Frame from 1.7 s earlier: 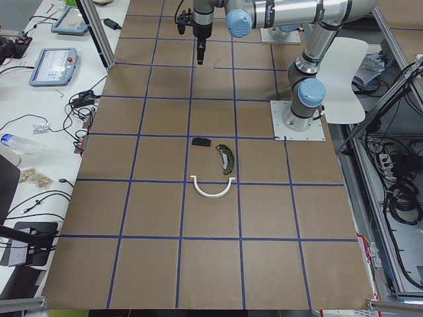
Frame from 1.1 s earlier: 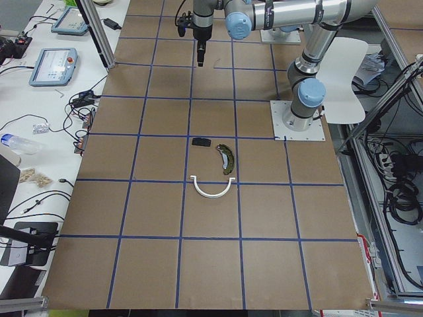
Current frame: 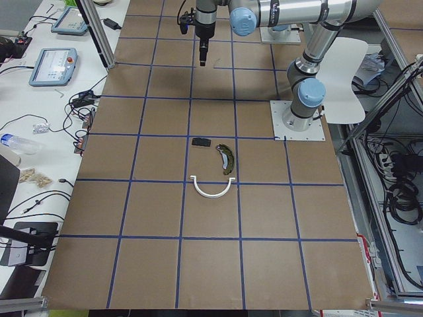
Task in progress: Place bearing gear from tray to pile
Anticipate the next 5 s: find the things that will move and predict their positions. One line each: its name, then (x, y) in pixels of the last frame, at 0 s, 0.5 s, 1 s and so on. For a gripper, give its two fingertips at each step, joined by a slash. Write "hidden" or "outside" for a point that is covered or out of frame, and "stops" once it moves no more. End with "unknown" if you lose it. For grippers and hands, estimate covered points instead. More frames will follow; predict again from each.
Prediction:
robot's right gripper: outside outside outside outside outside outside outside outside outside outside (186, 2)/outside

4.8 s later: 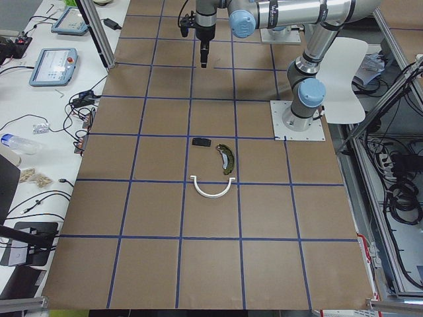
robot's left gripper: (204, 68)/(205, 55) (204, 67)/(205, 54) (203, 68)/(204, 55) (201, 72)/(202, 59) (198, 75)/(200, 62) (196, 75)/(196, 62) (193, 73)/(195, 62) (194, 77)/(197, 66) (196, 80)/(198, 70) (198, 80)/(201, 71) (201, 81)/(203, 74)
robot's right gripper: outside (185, 24)/(185, 21) (194, 54)/(194, 52) (200, 74)/(201, 71) (193, 68)/(196, 59) (186, 33)/(188, 25) outside outside outside outside outside

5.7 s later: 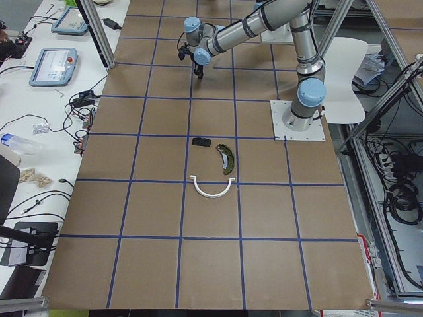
small black bearing gear: (200, 75) (196, 75) (188, 88) (181, 109) (188, 131) (194, 148) (202, 155) stops
small black bearing gear: hidden hidden hidden hidden hidden hidden hidden (199, 26) (202, 51) (204, 64) (205, 73)
robot's left gripper: (201, 79)/(202, 76) (197, 78)/(198, 75) (185, 82)/(186, 78) (182, 111)/(183, 107) (190, 138)/(191, 134) (196, 152)/(197, 148) (203, 156)/(203, 152) (202, 160)/(203, 150) (188, 155)/(190, 140) (178, 126)/(180, 112) (180, 98)/(183, 85)
robot's right gripper: outside outside outside outside outside outside outside (200, 27)/(200, 24) (205, 63)/(206, 60) (204, 70)/(206, 64) (193, 41)/(197, 32)

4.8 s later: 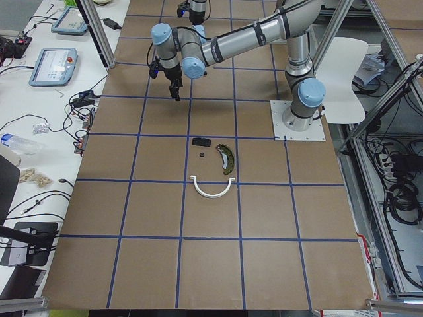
small black bearing gear: (205, 73) (205, 73) (205, 73) (205, 73) (205, 73) (205, 73) (205, 73) (205, 73) (204, 73) (202, 73) (195, 95)
robot's left gripper: (178, 106)/(181, 92) (184, 87)/(187, 75) (191, 77)/(193, 65) (198, 77)/(198, 66) (202, 79)/(203, 68) (205, 80)/(205, 70) (204, 80)/(204, 71) (204, 80)/(204, 72) (204, 79)/(204, 74) (202, 77)/(202, 74) (191, 81)/(191, 79)
robot's right gripper: (195, 54)/(199, 45) (196, 11)/(200, 2) outside outside outside outside outside outside outside stops

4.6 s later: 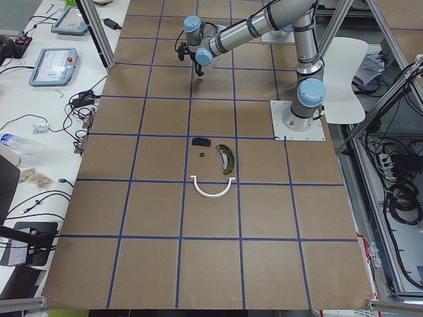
small black bearing gear: (202, 73) (194, 98) (187, 123) (190, 138) (195, 152) (198, 157) stops
robot's left gripper: (201, 76)/(201, 74) (189, 85)/(189, 82) (183, 117)/(183, 114) (190, 148)/(191, 144) (194, 157)/(195, 153) (197, 159)/(198, 155) (199, 159)/(200, 155) (199, 161)/(200, 154) (185, 155)/(188, 138) (170, 114)/(173, 98) (176, 80)/(177, 66)

